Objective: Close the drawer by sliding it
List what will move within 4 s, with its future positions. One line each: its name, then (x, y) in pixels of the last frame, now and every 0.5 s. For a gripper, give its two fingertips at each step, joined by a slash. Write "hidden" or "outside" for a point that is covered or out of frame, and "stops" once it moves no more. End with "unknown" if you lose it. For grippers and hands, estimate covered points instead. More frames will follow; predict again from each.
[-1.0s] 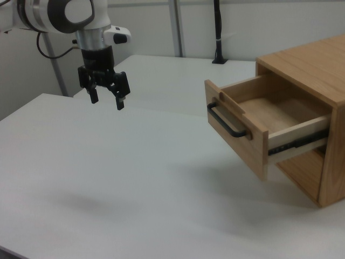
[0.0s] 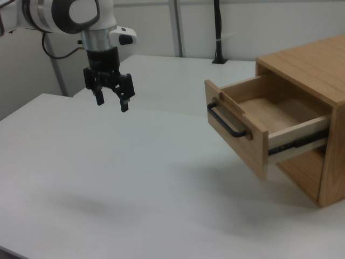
wooden drawer with black handle: (267, 121) (267, 121) (267, 121) (270, 121) (291, 115) (313, 110) (319, 108) (322, 107) (322, 107)
gripper: (126, 111)/(103, 105) (121, 118)/(116, 116) (155, 119)/(154, 119) (199, 132)/(199, 132) (239, 124)/(239, 124) (269, 115)/(268, 114) (282, 110)/(281, 109) (282, 109)/(281, 108) (220, 106)/(216, 103)

